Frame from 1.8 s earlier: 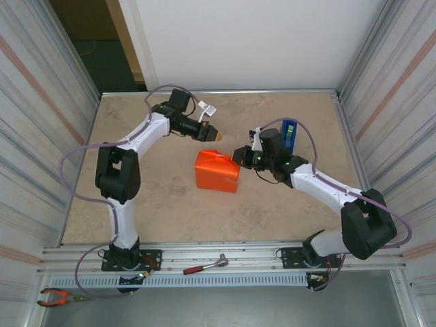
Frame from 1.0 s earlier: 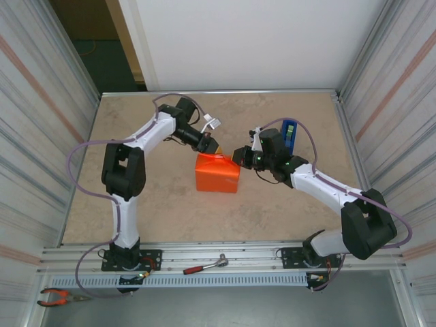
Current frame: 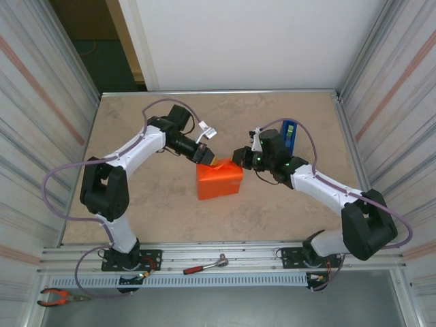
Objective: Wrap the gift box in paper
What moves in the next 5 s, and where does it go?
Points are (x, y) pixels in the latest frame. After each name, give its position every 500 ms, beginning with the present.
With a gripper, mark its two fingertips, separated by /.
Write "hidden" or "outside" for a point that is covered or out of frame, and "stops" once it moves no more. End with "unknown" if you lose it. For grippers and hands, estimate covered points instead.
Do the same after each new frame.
robot's left gripper: (217, 163)/(217, 163) (216, 171)/(216, 171) (216, 173)/(216, 173) (216, 174)/(216, 174) (202, 155)/(202, 155) (204, 178)/(204, 178) (207, 170)/(207, 170) (214, 166)/(214, 167) (217, 177)/(217, 177) stops
robot's right gripper: (232, 157)/(232, 157) (231, 158)/(231, 158) (225, 153)/(226, 153) (220, 168)/(220, 168) (220, 167)/(221, 167) (220, 167)/(221, 167) (220, 167)/(221, 167) (220, 167)/(221, 167) (220, 167)/(221, 167) (226, 166)/(227, 166) (237, 162)/(238, 162)

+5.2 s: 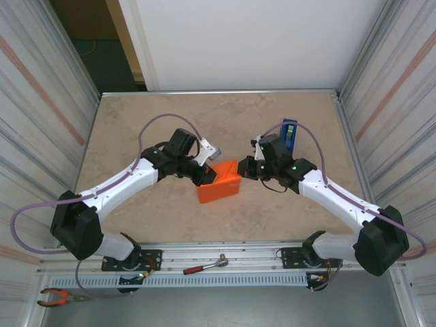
robot's right gripper: (237, 168)/(238, 168) (252, 158)/(257, 160) (257, 148)/(258, 149) (223, 162)/(224, 162) (223, 169)/(224, 169) (266, 146)/(266, 147) (296, 135)/(309, 151) (294, 133)/(298, 143) (290, 136)/(292, 141) stops

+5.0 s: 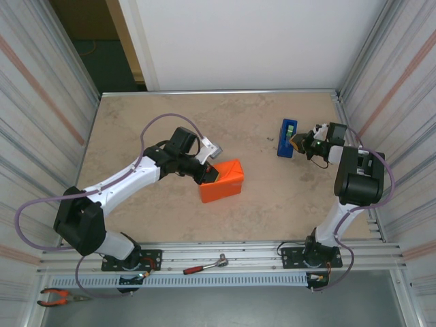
small piece of clear tape: (288, 142) (288, 142) (288, 142) (287, 148) (286, 154) (284, 156) (278, 157) (270, 151) (256, 157) (242, 163) (228, 168)
robot's right gripper: (289, 139)/(290, 140) (290, 136)/(290, 137) (288, 141)/(288, 141) (289, 146)/(289, 147) (288, 154)/(288, 154) (286, 155)/(286, 155) (279, 157)/(279, 158) (273, 148)/(273, 148) (243, 155)/(243, 156) (232, 163)/(232, 164) (229, 168)/(229, 168)

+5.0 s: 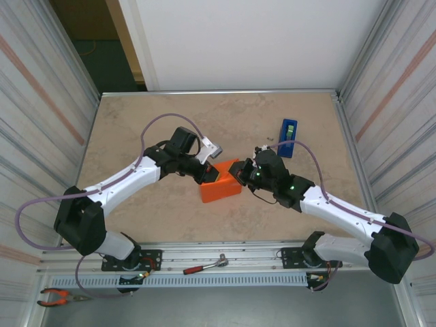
robot's left gripper: (220, 177)/(220, 177) (220, 177)/(220, 177) (220, 177)/(220, 177) (220, 177)/(220, 177) (220, 162)/(220, 162) (227, 163)/(227, 164) (226, 167)/(227, 167) (222, 164)/(222, 164) (220, 175)/(220, 175) stops

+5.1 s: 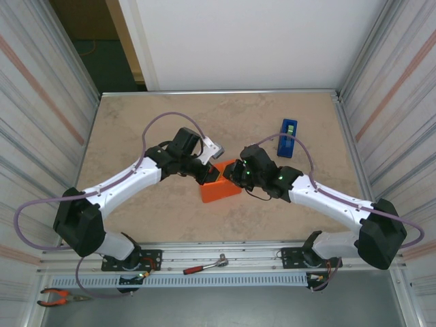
robot's right gripper: (224, 173)/(227, 175) (225, 174)/(228, 175) (224, 174)/(228, 176) (224, 174)/(228, 176) (235, 174)/(239, 176) (226, 159)/(227, 160) (223, 163)/(224, 163) (223, 168)/(223, 169) (222, 177)/(223, 177) (225, 183)/(225, 183) (224, 183)/(224, 183)

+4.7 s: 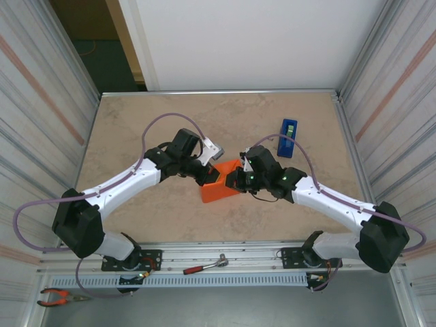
orange paper-wrapped gift box: (220, 181) (220, 181) (220, 181) (220, 181) (220, 181) (220, 181) (220, 181) (220, 181) (220, 178) (220, 168) (219, 157)
robot's left gripper: (219, 176)/(219, 177) (219, 176)/(219, 176) (219, 176)/(219, 176) (219, 176)/(219, 176) (219, 176)/(219, 176) (219, 176)/(219, 176) (219, 175)/(219, 175) (199, 162)/(210, 171) (182, 193)/(200, 200) (187, 196)/(206, 202) (180, 165)/(200, 167)
robot's right gripper: (225, 182)/(225, 182) (224, 183)/(224, 183) (223, 185)/(223, 185) (224, 185)/(224, 186) (235, 183)/(236, 183) (230, 165)/(231, 166) (225, 162)/(225, 162) (236, 153)/(248, 160) (248, 190)/(266, 196) (240, 192)/(258, 197) (231, 167)/(249, 174)

